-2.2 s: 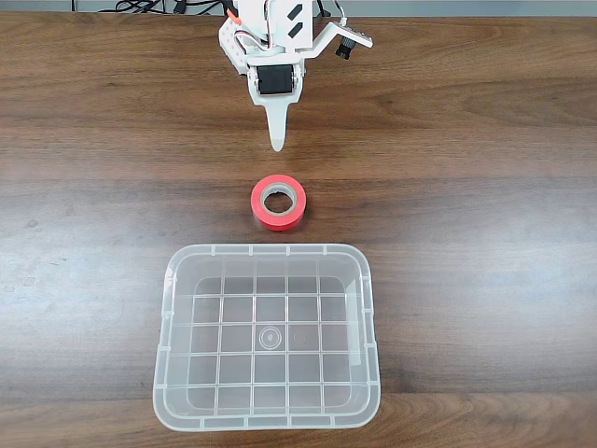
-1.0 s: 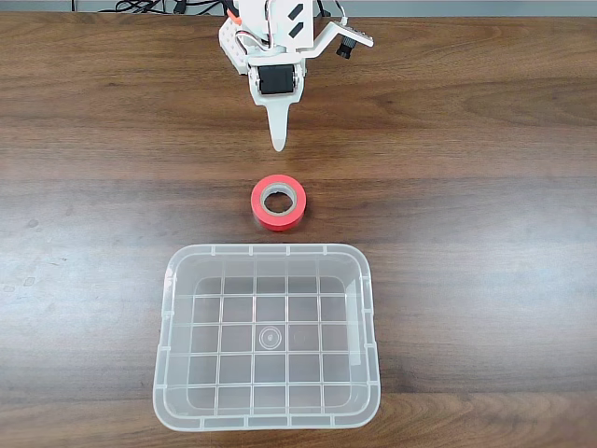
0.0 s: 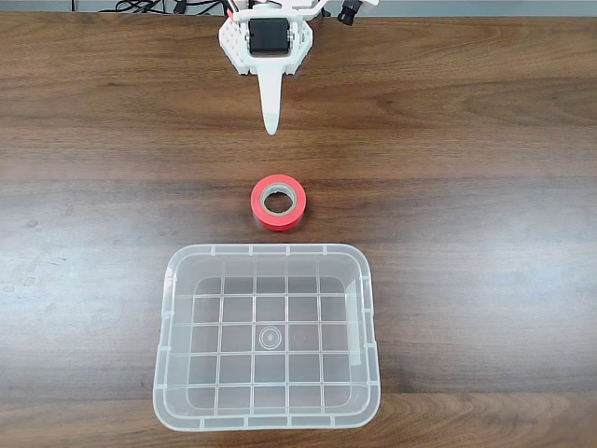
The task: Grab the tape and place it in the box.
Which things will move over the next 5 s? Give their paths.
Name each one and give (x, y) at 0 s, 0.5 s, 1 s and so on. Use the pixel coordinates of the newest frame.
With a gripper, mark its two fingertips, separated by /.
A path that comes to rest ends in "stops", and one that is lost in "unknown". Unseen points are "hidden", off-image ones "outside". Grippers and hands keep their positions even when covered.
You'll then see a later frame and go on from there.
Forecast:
red tape roll: (278, 203) (278, 203) (278, 203) (278, 203) (278, 203) (278, 203) (271, 192) (271, 190) (271, 167) (271, 169) (276, 246)
gripper: (270, 137)/(270, 137) (260, 105)/(260, 105) (275, 170)/(275, 170) (274, 179)/(274, 179) (274, 179)/(279, 195) (268, 176)/(271, 193) (267, 177)/(269, 182) (267, 174)/(269, 179) (266, 150)/(267, 155) (265, 145)/(266, 149) (278, 236)/(280, 242)

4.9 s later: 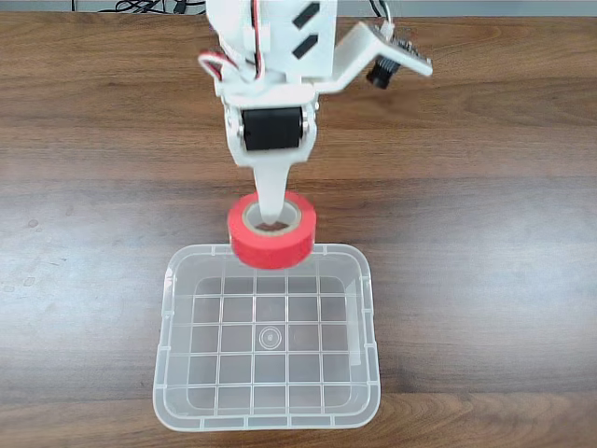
red tape roll: (271, 230) (293, 311) (293, 342) stops
gripper: (268, 213)/(269, 218) (292, 299)/(294, 306) (292, 306)/(296, 324) (292, 306)/(296, 324) (277, 253)/(277, 253) (274, 146)/(274, 146) (279, 75)/(279, 75) (279, 131)/(279, 131) (279, 151)/(279, 151) stops

